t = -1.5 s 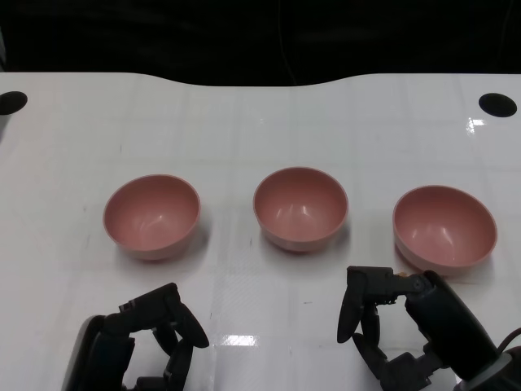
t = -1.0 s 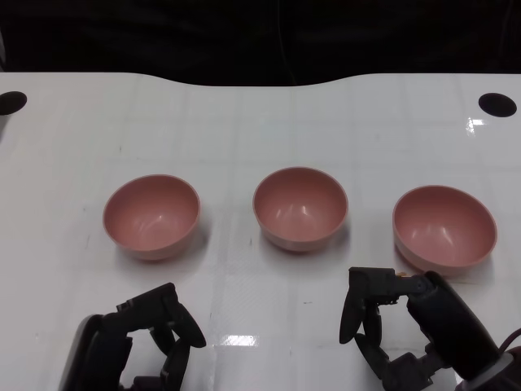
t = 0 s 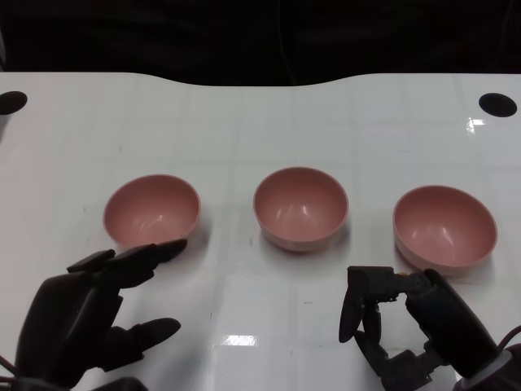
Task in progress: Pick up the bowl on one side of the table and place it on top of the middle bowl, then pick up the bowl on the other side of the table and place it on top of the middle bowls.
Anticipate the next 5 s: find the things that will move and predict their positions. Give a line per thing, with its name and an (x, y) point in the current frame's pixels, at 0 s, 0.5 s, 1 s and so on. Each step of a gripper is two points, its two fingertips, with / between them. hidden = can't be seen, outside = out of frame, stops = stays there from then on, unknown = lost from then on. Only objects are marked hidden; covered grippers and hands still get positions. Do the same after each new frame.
pink bowl: (151, 217) (151, 217) (151, 217) (148, 209) (144, 198) (184, 185) (236, 171) (287, 157) (298, 172) (303, 192) (303, 201)
left gripper: (180, 324)/(186, 242) (178, 304)/(178, 238) (175, 284)/(170, 233) (175, 265)/(172, 224) (176, 245)/(177, 213) (211, 233)/(215, 203) (255, 223)/(263, 193) (300, 213)/(310, 182) (308, 227)/(315, 197) (310, 239)/(326, 184) (305, 247)/(332, 180)

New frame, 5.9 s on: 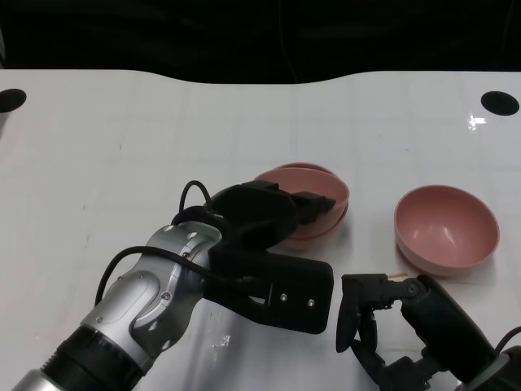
pink bowl: (444, 230) (444, 230) (444, 230) (444, 230) (444, 230) (444, 230) (444, 230) (444, 229) (444, 226) (444, 224) (440, 214)
left gripper: (291, 258)/(335, 202) (289, 257)/(335, 196) (294, 257)/(322, 177) (260, 275)/(286, 195) (220, 298)/(249, 264) (173, 329)/(212, 342) (164, 348)/(194, 373) stops
right gripper: (353, 340)/(339, 352) (353, 340)/(339, 352) (355, 336)/(341, 348) (355, 333)/(340, 344) (360, 327)/(345, 337) (371, 311)/(352, 317) (393, 286)/(363, 265) (426, 280)/(398, 215) (429, 277)/(404, 224) (432, 274)/(410, 234) (430, 265)/(412, 236)

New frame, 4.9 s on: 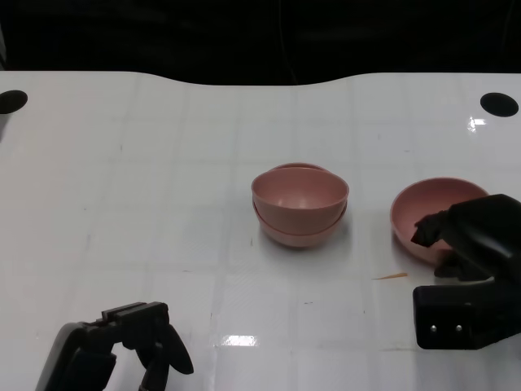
pink bowl: (444, 222) (425, 182) (396, 143) (337, 137) (307, 142) (303, 148) (303, 162) (306, 178) (303, 187) stops
left gripper: (163, 349)/(191, 373) (166, 350)/(193, 374) (168, 351)/(195, 376) (170, 352)/(197, 377) (172, 354)/(199, 378) (174, 355)/(201, 379) (175, 356)/(203, 380) (175, 357)/(203, 381) (176, 356)/(204, 381) (175, 353)/(203, 377) (174, 352)/(201, 375)
right gripper: (434, 272)/(415, 242) (414, 237)/(400, 211) (386, 202)/(377, 179) (333, 194)/(325, 169) (305, 199)/(297, 173) (301, 205)/(294, 178) (306, 214)/(296, 187) (311, 222)/(292, 185) (306, 222)/(272, 157) (334, 245)/(304, 160) (368, 283)/(339, 223)

